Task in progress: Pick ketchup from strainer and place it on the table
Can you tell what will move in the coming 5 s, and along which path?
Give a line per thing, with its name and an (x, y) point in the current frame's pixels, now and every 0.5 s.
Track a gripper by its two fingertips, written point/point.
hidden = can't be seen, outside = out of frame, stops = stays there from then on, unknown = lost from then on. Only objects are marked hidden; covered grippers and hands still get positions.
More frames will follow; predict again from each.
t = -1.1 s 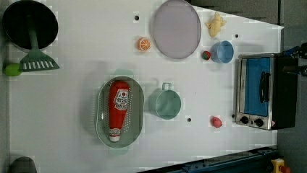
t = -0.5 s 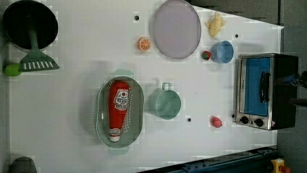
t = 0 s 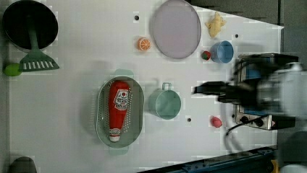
red ketchup bottle: (119, 109) (119, 109) (119, 109) (117, 110) (113, 111) (112, 111) (142, 106) (181, 92) (220, 77) (230, 84) (212, 90)
robot gripper: (191, 93)/(195, 89) (139, 105)/(145, 106) (118, 106)/(129, 108) (106, 110)/(121, 111) (102, 110)/(117, 111) (103, 110)/(115, 111) (132, 104)/(142, 106) (174, 87)/(184, 93) (215, 71)/(225, 81) (225, 78)/(235, 88) (208, 84)/(217, 94)

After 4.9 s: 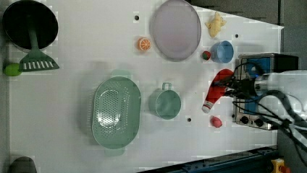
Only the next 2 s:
red ketchup bottle: (218, 89) (199, 93) (199, 94) stops
robot gripper: (213, 84)/(222, 94) (195, 86)/(205, 96) outside outside outside

